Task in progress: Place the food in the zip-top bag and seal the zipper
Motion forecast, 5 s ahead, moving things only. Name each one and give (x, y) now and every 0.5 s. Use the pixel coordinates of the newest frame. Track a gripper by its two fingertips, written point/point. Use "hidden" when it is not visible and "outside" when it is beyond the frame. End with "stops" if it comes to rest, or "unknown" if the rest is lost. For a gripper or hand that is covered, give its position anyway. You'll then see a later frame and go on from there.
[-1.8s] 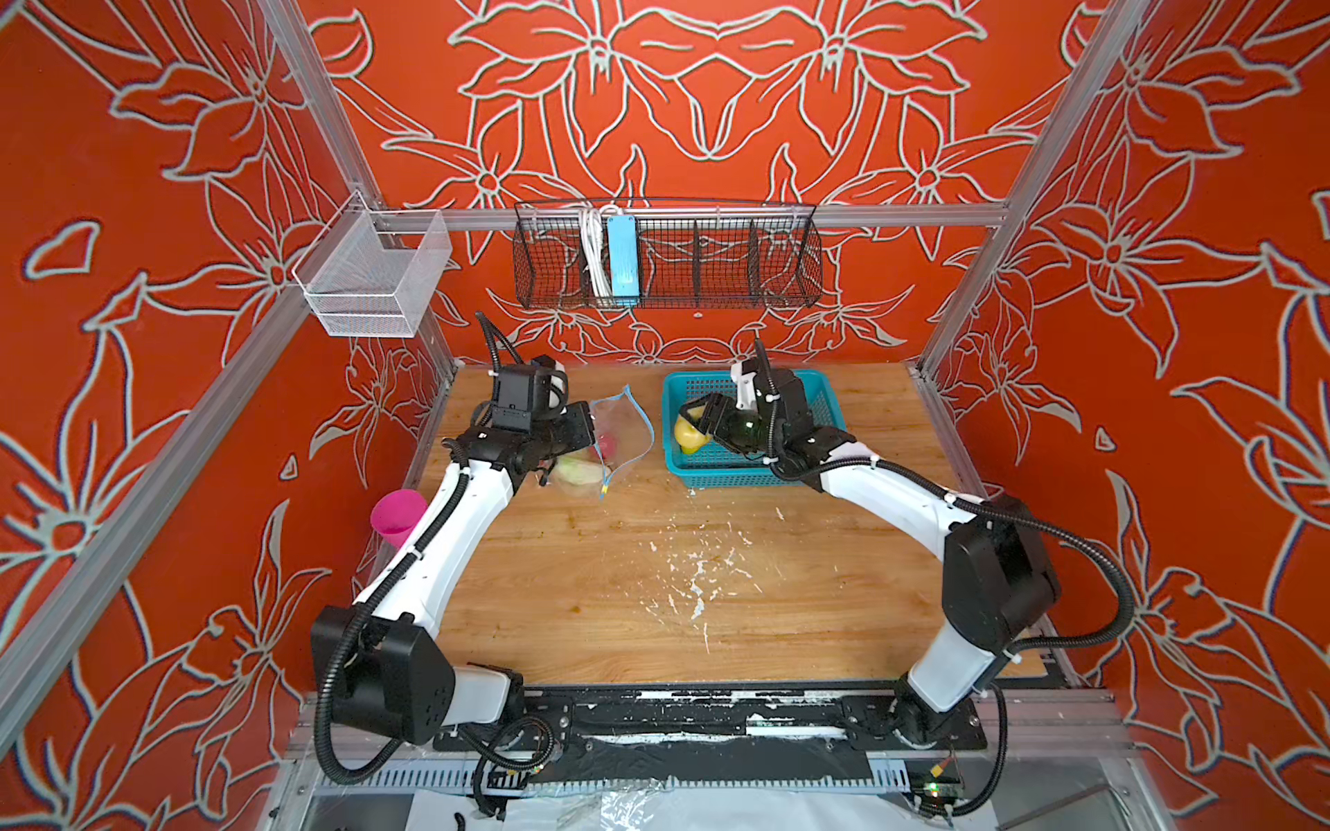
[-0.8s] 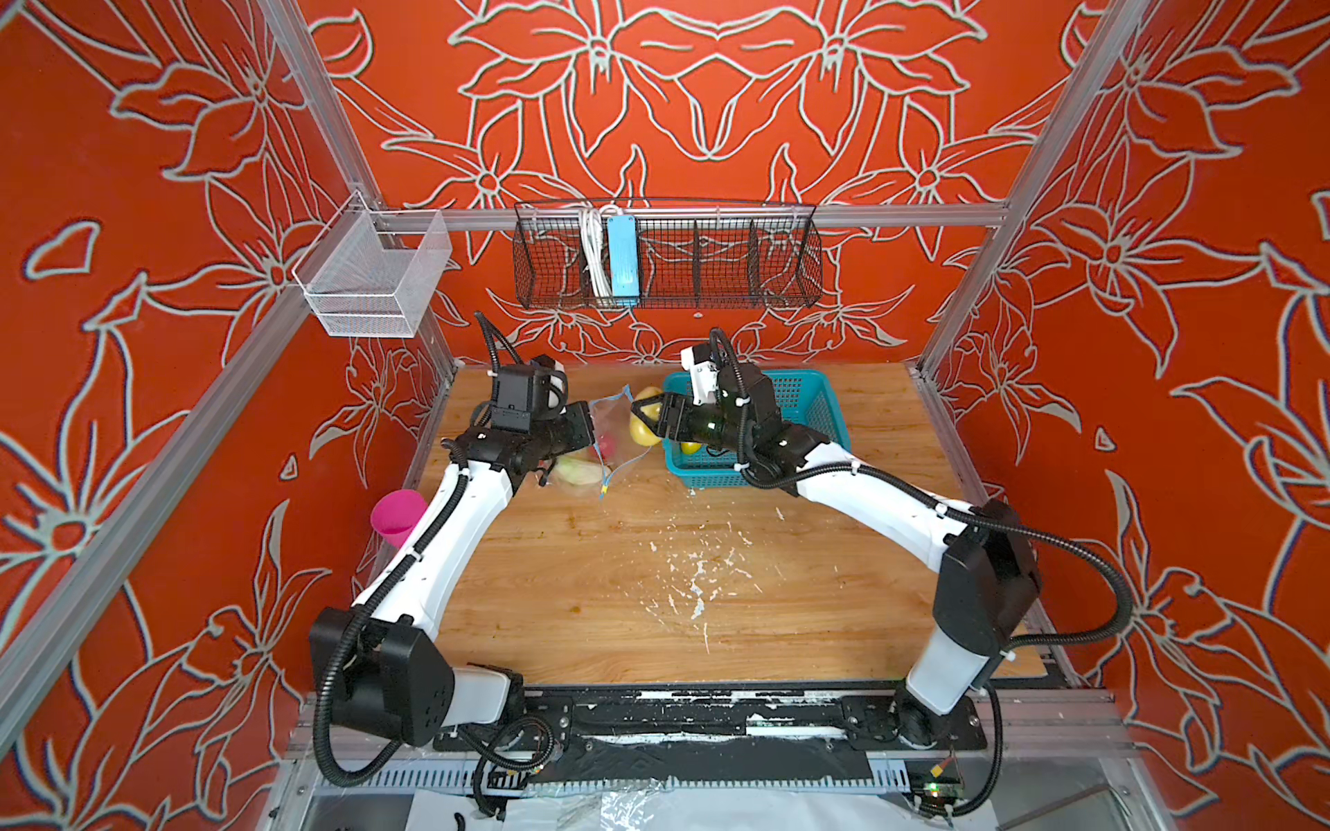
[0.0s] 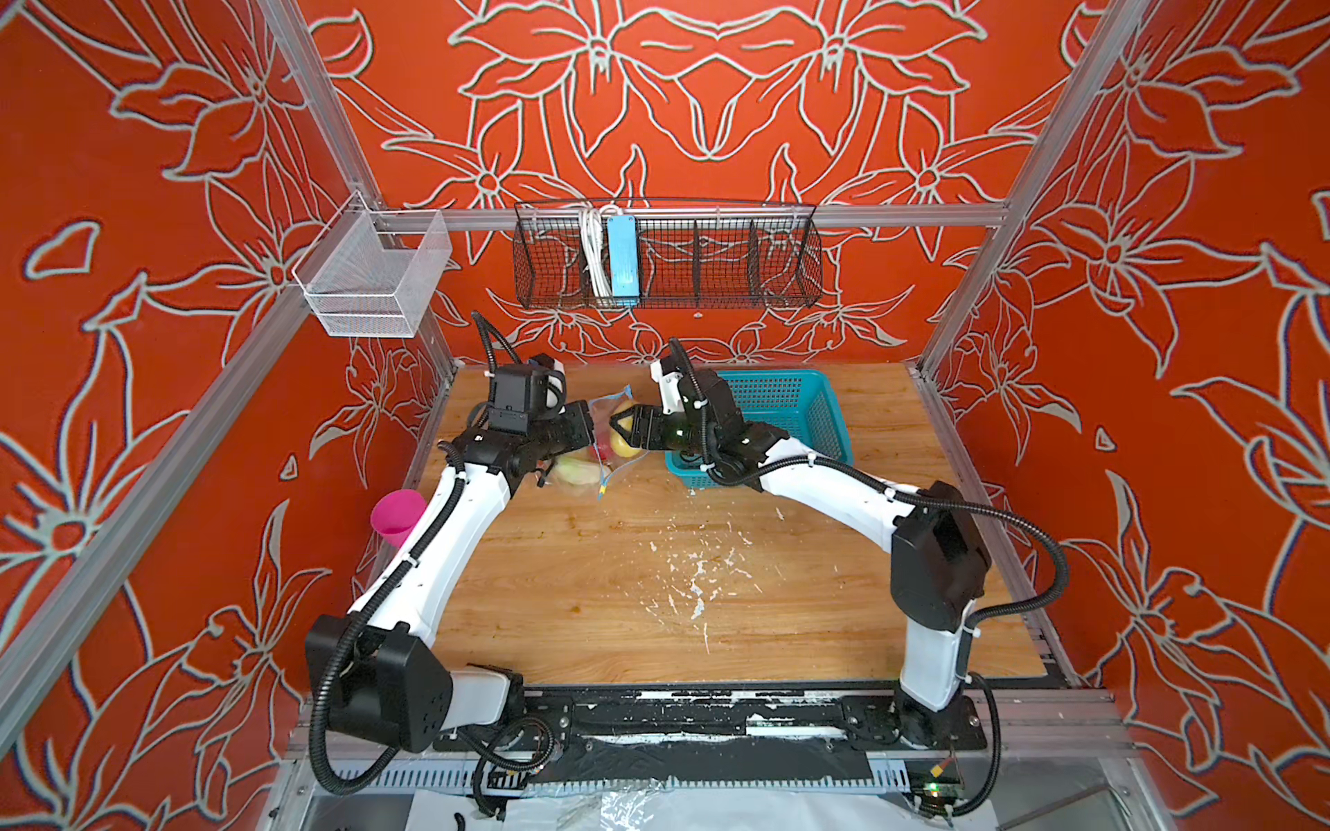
yellow lemon-like fruit: (624, 436) (618, 440) (614, 444) (610, 450) stops
right gripper: (611, 422)/(625, 445) (603, 428)/(618, 451) (598, 432)/(611, 456) (596, 430)/(608, 458) (594, 427)/(607, 458) (594, 426)/(607, 457) (601, 423)/(615, 454) (613, 418)/(627, 451) (643, 410)/(656, 442) (678, 401)/(687, 432) (696, 401)/(702, 429)

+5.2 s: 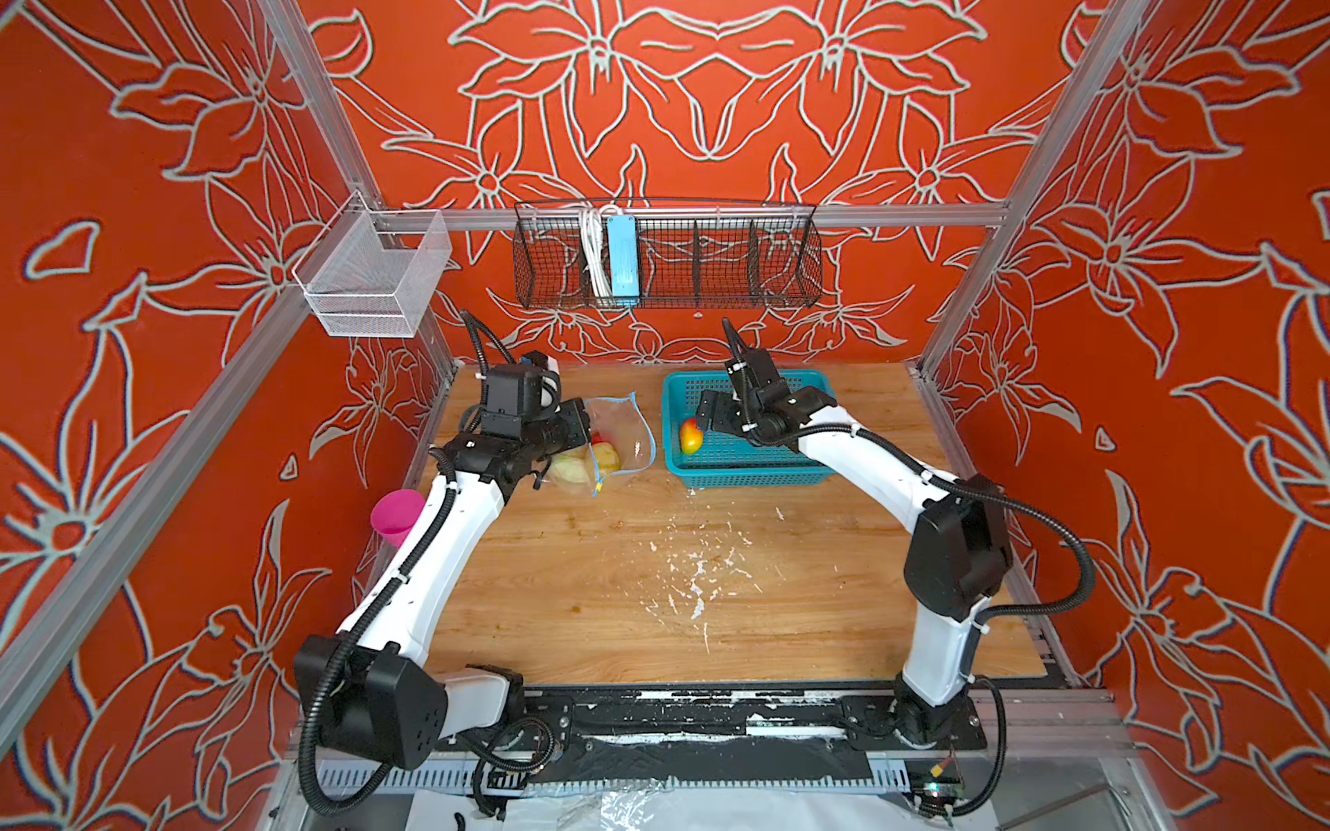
right gripper: (698, 403)/(705, 430) (696, 413)/(702, 440) (686, 415)/(700, 438) (682, 424)/(700, 445) (679, 428)/(700, 447) (682, 432)/(702, 449) (688, 432)/(706, 451) (688, 420)/(706, 438) (692, 415)/(709, 434) (693, 414)/(711, 432) (675, 416)/(693, 437)

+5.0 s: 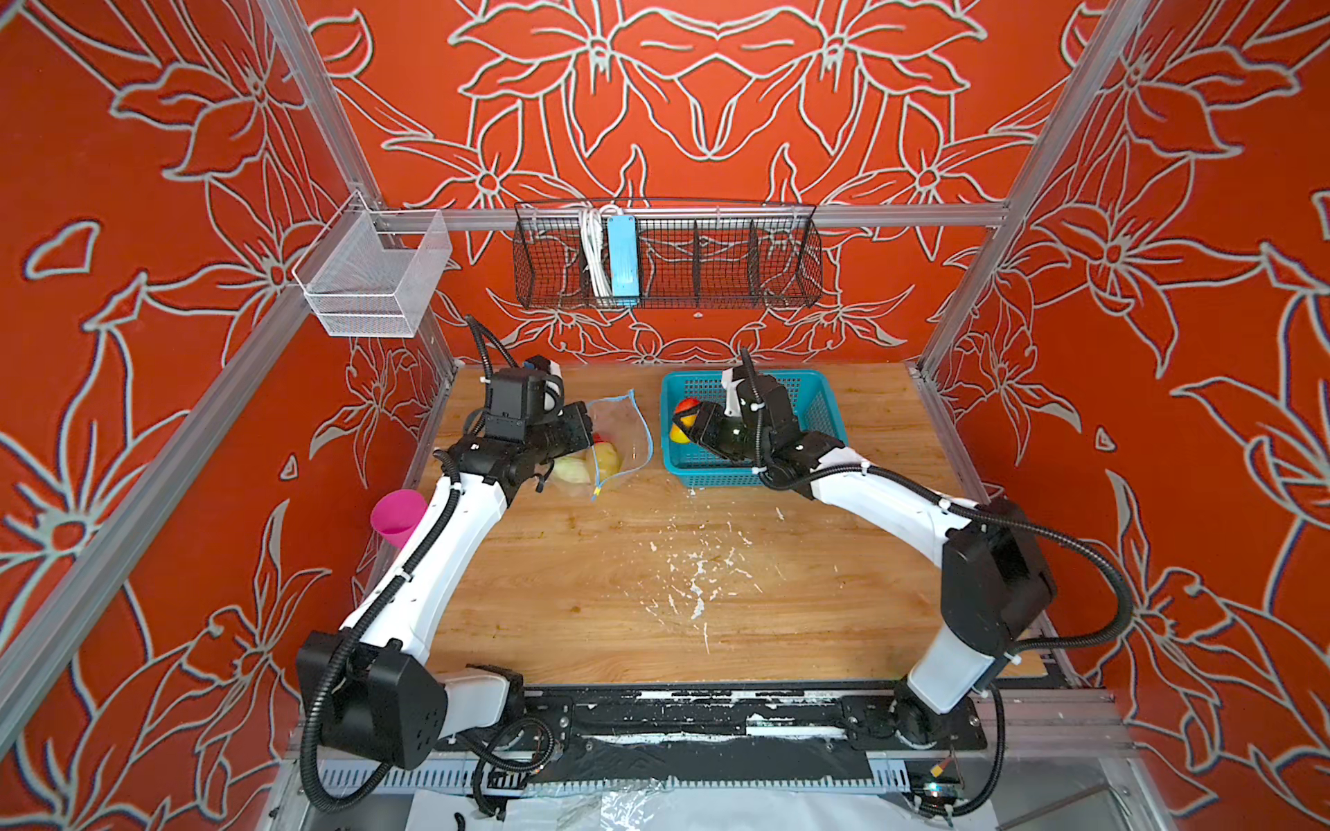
red-yellow mango: (686, 422) (677, 425) (657, 433) (624, 439) (612, 445) (605, 447) (591, 463) (573, 475) stops
right gripper: (675, 415)/(694, 436) (665, 421)/(684, 443) (644, 429)/(663, 452) (611, 437)/(628, 460) (600, 443)/(616, 463) (593, 443)/(605, 463) (586, 436)/(596, 466) (594, 436)/(606, 467) (604, 430)/(617, 462) (632, 430)/(642, 461) (659, 430)/(671, 465)

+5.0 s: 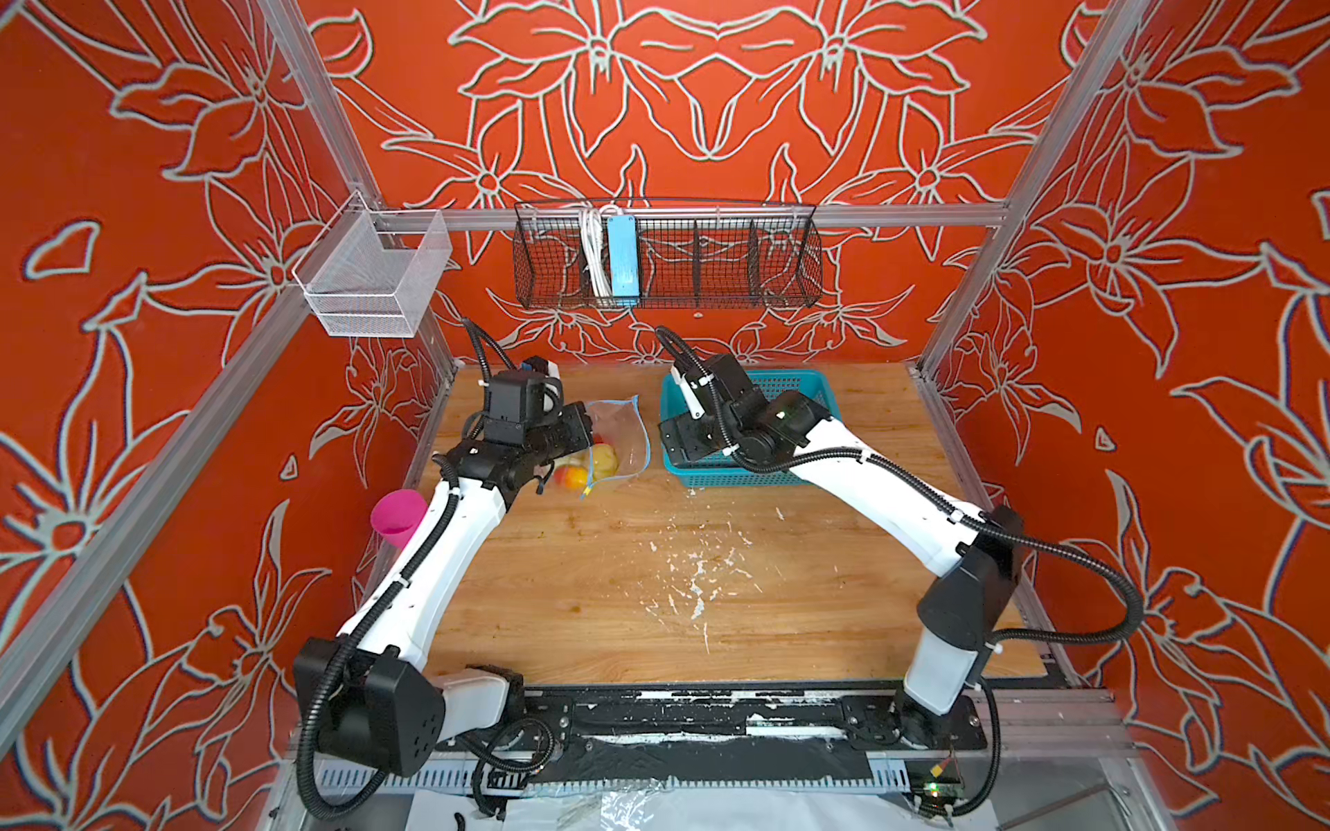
dark eggplant: (744, 461) (744, 461) (744, 461) (744, 461) (745, 462) (750, 464) (761, 470) (773, 474) (779, 478) stops
right gripper: (661, 430)/(673, 465) (673, 443)/(692, 474) (686, 440)/(705, 470) (705, 445)/(723, 474) (702, 443)/(720, 474) (709, 445)/(727, 473) (721, 445)/(738, 472) (721, 461)/(738, 486) (725, 457)/(742, 482) (732, 459)/(761, 484) (739, 461)/(780, 485)

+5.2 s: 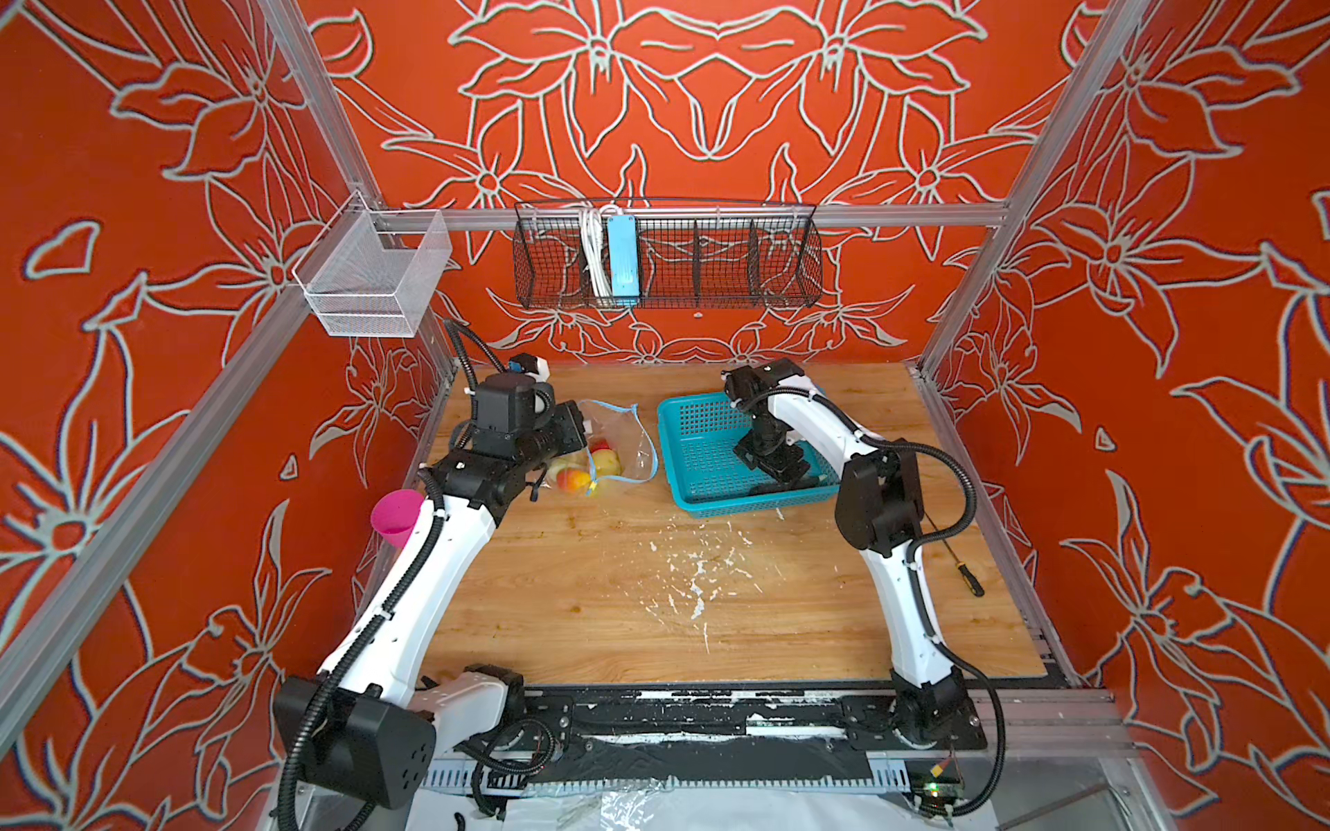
dark eggplant: (784, 484) (782, 482) (781, 477) (775, 452) (755, 432) (731, 413) (689, 405) (656, 404) (627, 413) (617, 421) (608, 427)
right gripper: (742, 461)/(788, 486) (742, 465)/(778, 489) (745, 474)/(769, 492) (749, 466)/(767, 482) (731, 452)/(747, 470) (706, 438)/(721, 457) (668, 435)/(683, 459) (637, 437)/(655, 465) (612, 447)/(632, 476) (604, 453)/(625, 481) (599, 457)/(620, 485)

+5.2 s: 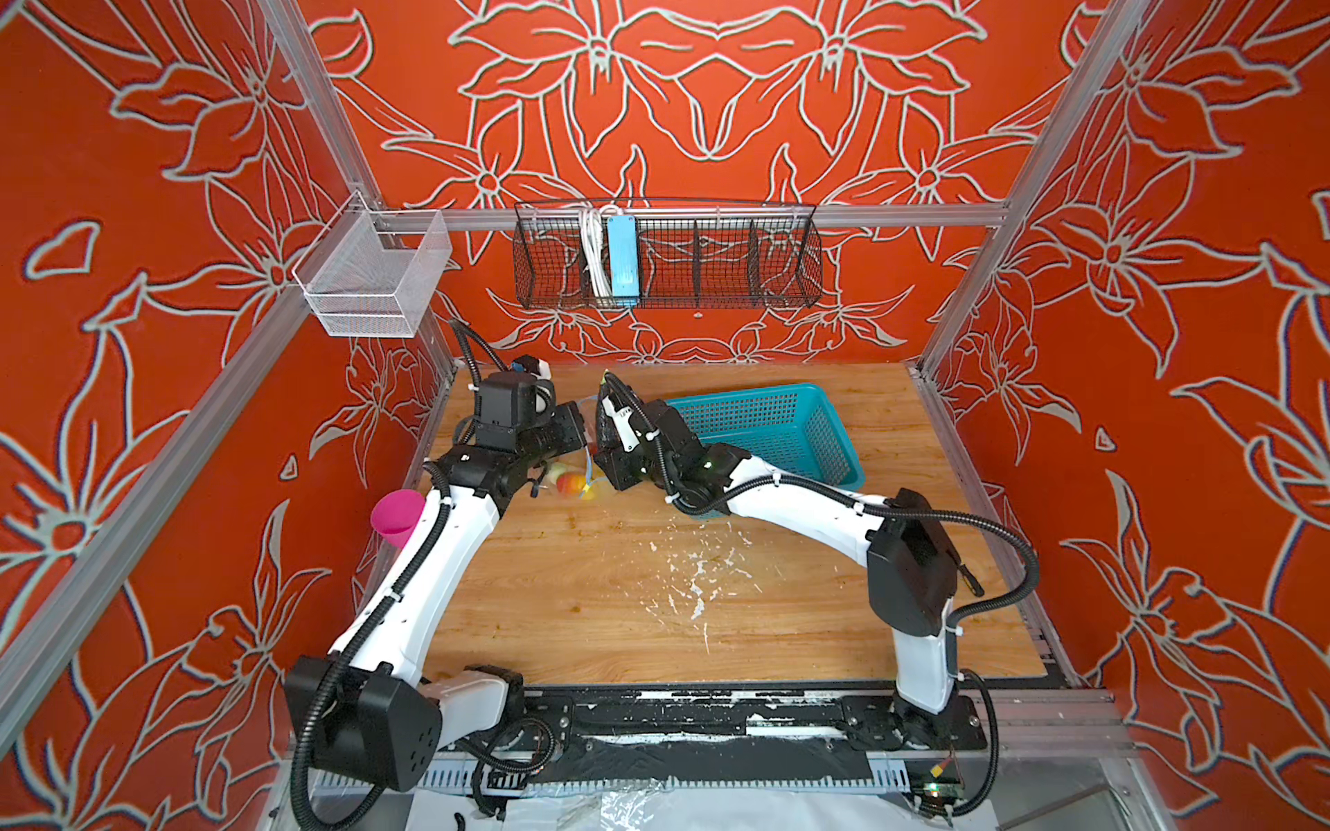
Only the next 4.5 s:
right gripper: (596, 459)/(617, 486) (594, 451)/(614, 478) (592, 443)/(610, 470) (590, 434)/(607, 461) (610, 450)/(624, 479) (611, 450)/(626, 479) (604, 452)/(619, 479) (591, 446)/(606, 477) (608, 450)/(624, 478) (633, 456)/(650, 481)

